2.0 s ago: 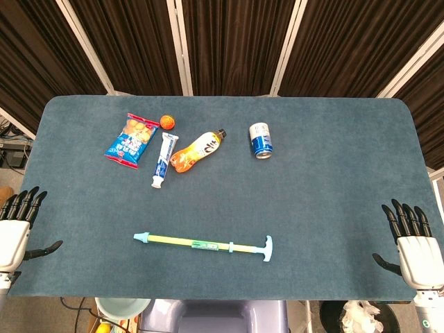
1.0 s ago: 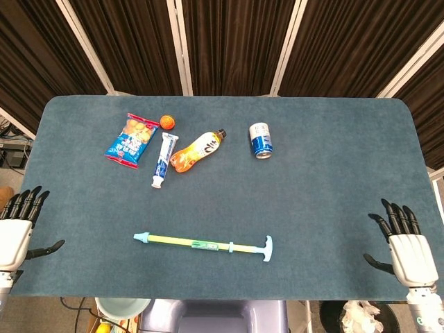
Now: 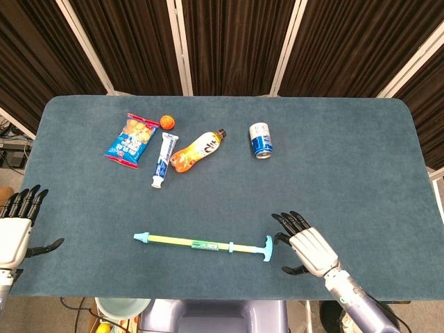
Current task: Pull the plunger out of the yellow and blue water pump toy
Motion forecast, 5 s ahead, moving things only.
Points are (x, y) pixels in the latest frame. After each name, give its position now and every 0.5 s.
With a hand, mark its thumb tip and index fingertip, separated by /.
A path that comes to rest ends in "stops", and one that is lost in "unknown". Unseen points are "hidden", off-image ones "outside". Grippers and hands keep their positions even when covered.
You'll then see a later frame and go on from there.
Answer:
yellow and blue water pump toy: (204, 245) (204, 245) (204, 245) (204, 245) (203, 247) (204, 246) (205, 243) (203, 236) (206, 223) (210, 214) (212, 213)
left hand: (63, 239)/(48, 190) (64, 239)/(49, 190) (64, 239)/(49, 189) (65, 238)/(49, 189) (65, 238)/(49, 189) (65, 238)/(49, 189) (67, 237)/(53, 191) (78, 234)/(69, 198) (112, 230)/(106, 201) (139, 225)/(135, 204) (153, 221)/(149, 203)
right hand: (282, 268)/(275, 243) (265, 266)/(261, 245) (258, 262)/(256, 245) (255, 258)/(255, 245) (258, 259)/(256, 247) (258, 255)/(257, 245) (260, 251)/(259, 241) (259, 240)/(258, 230) (260, 226)/(260, 216) (262, 218)/(262, 209) (264, 217)/(264, 208)

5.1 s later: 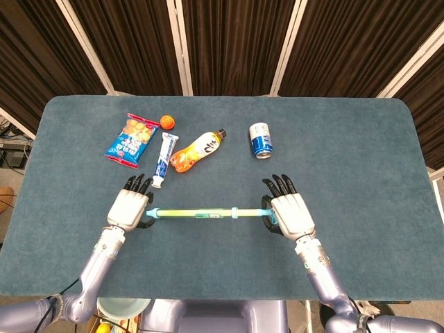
yellow and blue water pump toy: (212, 213) (213, 214) (213, 214) (215, 214) (217, 210) (220, 205) (224, 200) (234, 196) (239, 194) (248, 194) (250, 199)
left hand: (154, 220)/(151, 203) (160, 221)/(157, 206) (162, 220)/(159, 207) (162, 222)/(158, 209) (156, 222)/(151, 209) (144, 219)/(139, 206) (132, 216)/(126, 203) (133, 217)/(127, 204) (132, 218)/(125, 206) (131, 226)/(132, 194) (125, 235)/(129, 187)
right hand: (264, 217)/(264, 208) (264, 218)/(264, 209) (264, 219)/(264, 210) (268, 216)/(269, 207) (280, 210)/(281, 200) (298, 202)/(300, 193) (318, 197)/(320, 187) (336, 189)/(338, 180) (347, 187)/(348, 178) (353, 194)/(358, 170) (354, 207)/(366, 166)

